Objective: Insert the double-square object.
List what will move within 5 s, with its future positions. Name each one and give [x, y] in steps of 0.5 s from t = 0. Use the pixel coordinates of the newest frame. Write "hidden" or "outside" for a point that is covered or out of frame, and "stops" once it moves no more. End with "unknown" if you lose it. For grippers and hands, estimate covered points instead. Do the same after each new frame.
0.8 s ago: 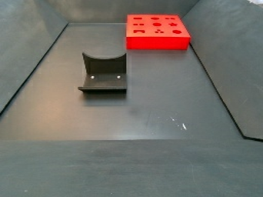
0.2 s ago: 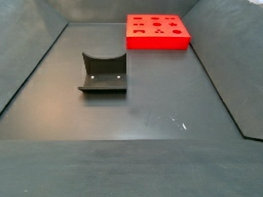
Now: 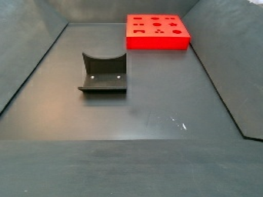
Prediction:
blue-gray double-square peg: hidden [144, 0] [142, 1] [140, 2] [135, 3] [134, 6] [135, 8] [137, 8] [138, 9] [138, 10] [139, 11]

